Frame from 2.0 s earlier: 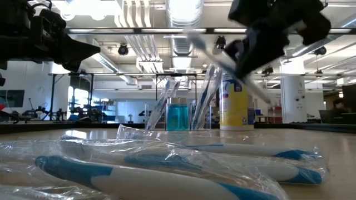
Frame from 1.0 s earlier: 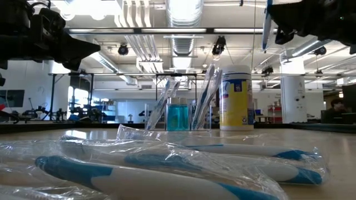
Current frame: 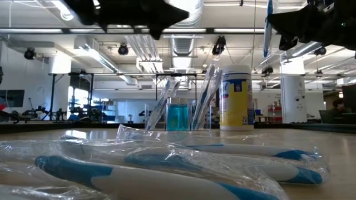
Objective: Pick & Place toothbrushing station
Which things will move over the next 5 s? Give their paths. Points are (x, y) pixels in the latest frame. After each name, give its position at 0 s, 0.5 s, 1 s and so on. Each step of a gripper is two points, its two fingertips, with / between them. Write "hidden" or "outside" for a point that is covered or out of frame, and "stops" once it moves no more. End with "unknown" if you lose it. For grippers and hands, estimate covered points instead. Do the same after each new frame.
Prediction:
wrapped blue and white toothbrush: (269, 18) (267, 20) (259, 24) (250, 25) (249, 24) (236, 19) (199, 6) (172, 17) (146, 28) (137, 40) (154, 60)
robot's left gripper: (190, 17)/(190, 17) (237, 15)/(239, 7) (254, 21)/(257, 12) (254, 20)/(257, 11) (257, 16)/(257, 15) (248, 10)/(249, 9) outside (141, 5)/(140, 4) (132, 20)/(131, 19) (144, 36)/(144, 35) (161, 62)/(162, 62)
robot's right gripper: (266, 18)/(266, 19) (266, 21)/(265, 22) (257, 27)/(256, 28) (245, 28)/(245, 29) (246, 28)/(245, 29) (247, 25)/(244, 30) (260, 22)/(255, 29) (271, 14)/(270, 15) (283, 10)/(282, 10) (287, 10)/(286, 10) (287, 10)/(286, 10)

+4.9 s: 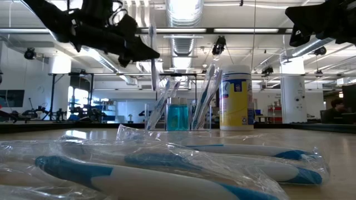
wrapped blue and white toothbrush: (153, 56) (156, 79) (159, 94) (156, 92) (156, 96) (162, 98) stops
robot's left gripper: (159, 56)/(160, 55) (165, 85)/(165, 85) (166, 93)/(167, 93) (163, 79)/(166, 76) (151, 50)/(155, 43) (120, 15)/(118, 6) (97, 36)/(97, 36) (96, 51)/(95, 51) (96, 51)/(95, 51) (96, 52)/(95, 51) (95, 44)/(95, 43)
robot's right gripper: (287, 10)/(286, 10) (286, 10)/(286, 10) (286, 10)/(286, 11) (286, 11)/(286, 11) (286, 12)/(286, 12) (286, 13)/(285, 13) (285, 14)/(285, 14) (273, 26)/(273, 27) (253, 28)/(253, 28) (227, 29)/(227, 30) (210, 16)/(210, 16)

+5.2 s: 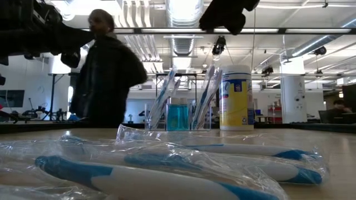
wrapped blue and white toothbrush: (219, 147) (219, 147) (219, 147) (219, 147) (217, 147) (212, 140) (220, 113) (250, 68) (280, 23) (292, 11) (293, 13)
robot's left gripper: (96, 43)/(95, 43) (96, 57)/(96, 57) (95, 67)/(95, 66) (95, 65)/(95, 64) (95, 65)/(95, 64) (95, 65)/(95, 64) (95, 64)/(95, 64) (96, 63)/(96, 63) (97, 61)/(96, 60) stops
robot's right gripper: (200, 24)/(200, 28) (186, 37)/(187, 58) (212, 64)/(219, 87) (209, 131)/(218, 135) (215, 158)/(222, 155) (235, 161)/(233, 157) (227, 91)/(226, 91) outside outside (291, 11)/(291, 11) (295, 18)/(295, 19)

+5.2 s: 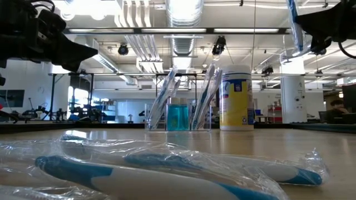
wrapped blue and white toothbrush: (293, 13) (292, 7) (287, 3) (277, 3) (257, 6) (246, 7) (238, 7) (231, 9) (217, 11) (161, 10) (114, 34)
robot's left gripper: (96, 59)/(96, 59) (106, 37)/(106, 36) (155, 23)/(155, 22) (205, 19)/(207, 13) (228, 3)/outside (231, 4)/outside (232, 3)/outside outside (225, 3)/(225, 2) (161, 2)/(161, 1) (117, 30)/(116, 29)
robot's right gripper: (295, 20)/(295, 20) (294, 16)/(293, 17) (288, 12)/(287, 12) (280, 8)/(279, 8) (259, 14)/(259, 14) (240, 15)/(240, 15) (235, 16)/(235, 16) (233, 17)/(233, 17) (238, 12)/(239, 16) outside (279, 1)/(279, 1)

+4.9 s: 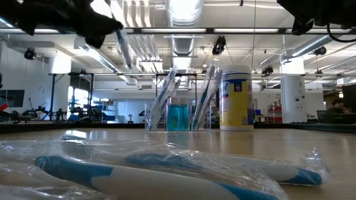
wrapped blue and white toothbrush: (117, 30) (115, 32) (138, 51) (155, 82) (158, 99) stops
robot's left gripper: (121, 25)/(120, 24) (113, 40)/(112, 39) (145, 38)/(145, 37) (162, 85)/(163, 84) (162, 101)/(163, 100) (159, 89)/(162, 86) (124, 22)/(121, 15) (88, 13)/(88, 13) (89, 44)/(89, 44) (91, 54)/(91, 54) (91, 48)/(91, 48)
robot's right gripper: outside (280, 5)/(280, 5) (278, 3)/(278, 3) (278, 3)/(278, 3) (278, 3)/(278, 3) (278, 3)/(278, 3) (278, 3)/(278, 3) (278, 3)/(278, 3) (278, 4)/(278, 4) (268, 20)/(268, 20) (245, 37)/(245, 39)

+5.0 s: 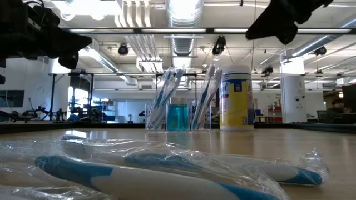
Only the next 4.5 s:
wrapped blue and white toothbrush: (195, 162) (195, 162) (195, 162) (184, 158) (166, 147) (186, 96) (247, 2) (265, 6) (271, 11) (273, 8)
robot's left gripper: (91, 48)/(91, 48) (89, 61)/(89, 61) (89, 59)/(89, 59) (90, 59)/(89, 59) (90, 59)/(89, 58) (88, 58)/(88, 57) (89, 59)/(88, 58) (90, 60)/(89, 59) (91, 63)/(90, 62) (96, 44)/(96, 43)
robot's right gripper: (245, 37)/(245, 39) (182, 67)/(186, 80) (169, 136)/(175, 138) (204, 174)/(202, 166) (205, 173)/(204, 171) (206, 96)/(206, 96) outside (263, 9)/(262, 10) (271, 19)/(271, 20) (271, 18)/(270, 19)

